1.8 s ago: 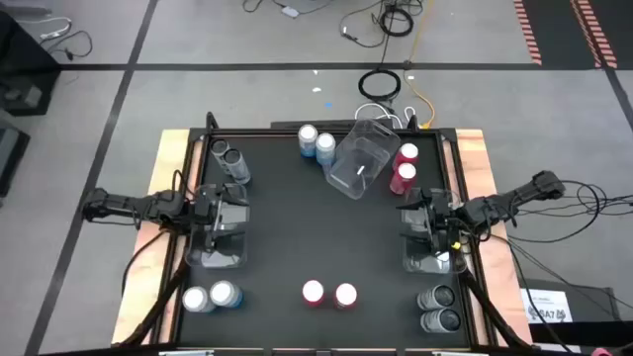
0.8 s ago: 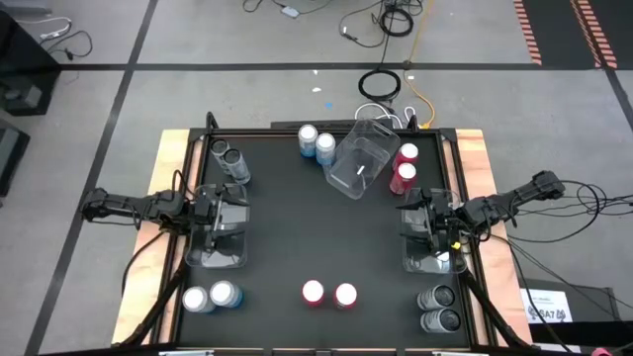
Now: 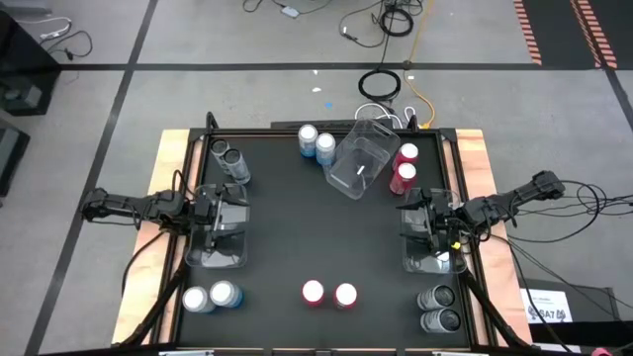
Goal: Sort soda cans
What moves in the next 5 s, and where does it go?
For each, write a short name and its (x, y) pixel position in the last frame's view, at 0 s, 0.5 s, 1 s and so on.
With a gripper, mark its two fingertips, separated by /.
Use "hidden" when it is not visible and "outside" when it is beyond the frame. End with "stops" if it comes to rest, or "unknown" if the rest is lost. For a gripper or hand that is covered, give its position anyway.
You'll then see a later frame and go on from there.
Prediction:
robot's left gripper: (249, 208)/(244, 233) (249, 208)/(244, 233) (249, 208)/(244, 233) (249, 208)/(244, 233) (249, 208)/(244, 233) (249, 208)/(244, 233) (249, 210)/(241, 228) (247, 209)/(238, 227) (246, 197)/(248, 218) (272, 198)/(278, 220) (288, 193)/(296, 215)

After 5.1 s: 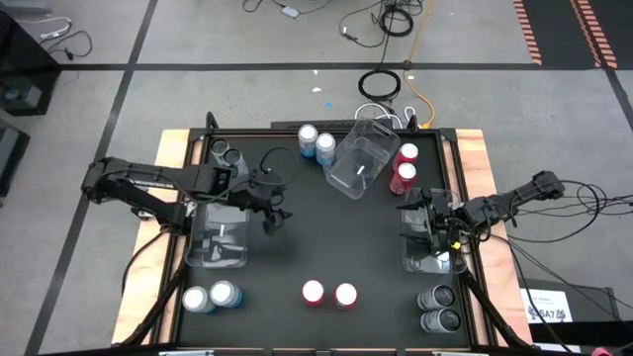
clear plastic bin: (218, 225) (218, 225) (218, 225) (218, 225) (225, 221) (248, 219) (283, 217) (292, 212) (291, 210) stops
robot's left gripper: (281, 194)/(290, 215) (228, 193)/(245, 207) (233, 211)/(251, 220) (242, 220)/(257, 226) (259, 225)/(260, 225) (282, 223)/(283, 223) (315, 218)/(315, 218) (320, 212)/(323, 212) (316, 209)/(322, 209) (314, 193)/(320, 194) (310, 179)/(316, 182)

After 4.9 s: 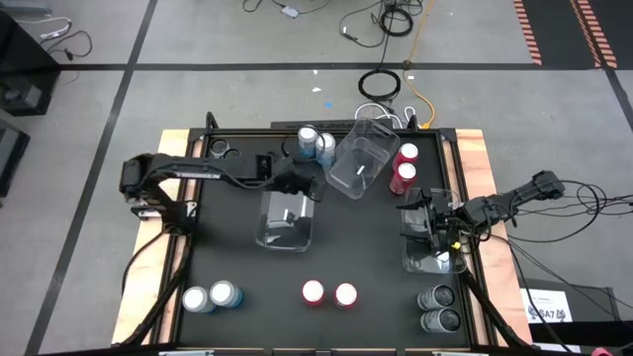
robot's left gripper: (312, 181)/(318, 183) (290, 189)/(294, 195) (266, 190)/(267, 198) (250, 183)/(250, 191) stops
robot's right gripper: (399, 233)/(396, 208) (399, 233)/(396, 208) (399, 233)/(396, 208) (399, 233)/(396, 208) (399, 233)/(396, 208) (399, 231)/(396, 206) (418, 213)/(414, 184) (442, 183)/(438, 161) (423, 193)/(422, 169) (405, 180)/(416, 160) (410, 170)/(425, 156)

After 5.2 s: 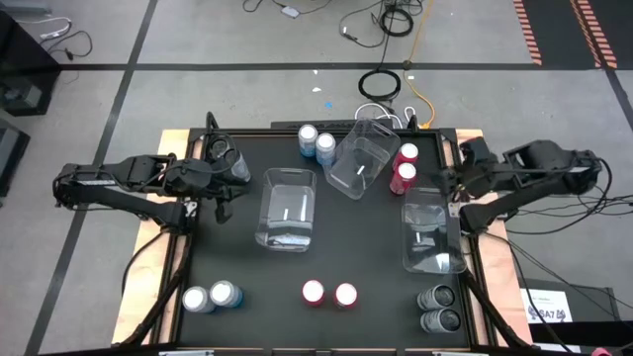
clear plastic bin: (433, 230) (433, 230) (433, 230) (420, 232) (408, 234) stops
robot's right gripper: (427, 176)/(447, 169) (411, 205)/(436, 203) (395, 229)/(417, 230) (390, 236)/(404, 236) (375, 240)/(377, 240) (372, 239)/(373, 239) (372, 239)/(376, 239) (367, 224)/(374, 225) (374, 186)/(379, 186) (361, 162)/(370, 156) (345, 172)/(352, 166)

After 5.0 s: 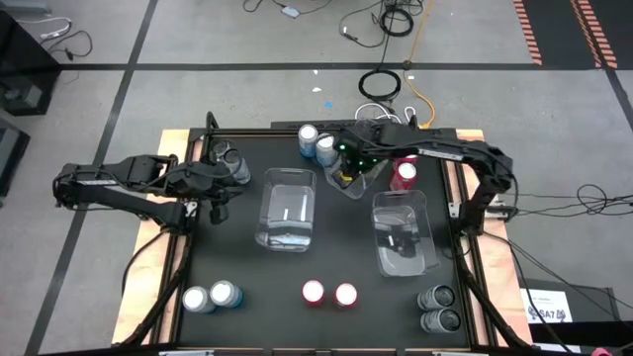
clear plastic bin: (362, 158) (362, 158) (362, 158) (361, 165) (358, 177) (350, 190) (342, 204) stops
robot's right gripper: (345, 172)/(352, 166) (338, 181)/(344, 174) (338, 186)/(342, 181) (342, 188)/(343, 188) (339, 204)/(339, 204) (343, 225)/(343, 225) (346, 235)/(346, 235) (343, 241)/(343, 241) (345, 241)/(345, 241) (344, 242)/(344, 241) (345, 229)/(345, 227)

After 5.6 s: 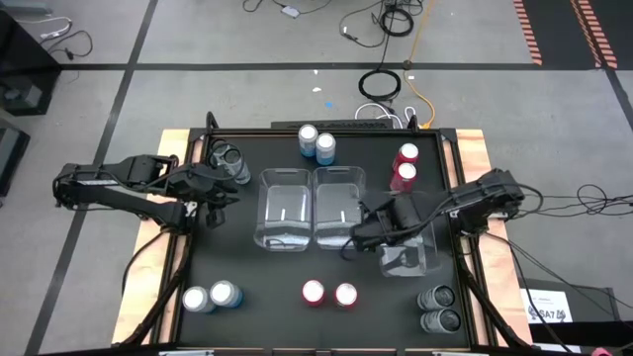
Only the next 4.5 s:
robot's left gripper: (238, 193)/(239, 201) (241, 193)/(241, 201) (244, 192)/(245, 199) (246, 181)/(248, 189) stops
robot's right gripper: (373, 220)/(383, 212) (365, 231)/(383, 231) (388, 207)/(406, 206) (423, 165)/(440, 167) (410, 164)/(426, 164) (409, 166)/(426, 164) (402, 163)/(427, 161) (396, 156)/(421, 157) (393, 164)/(418, 163) (393, 176)/(418, 176)

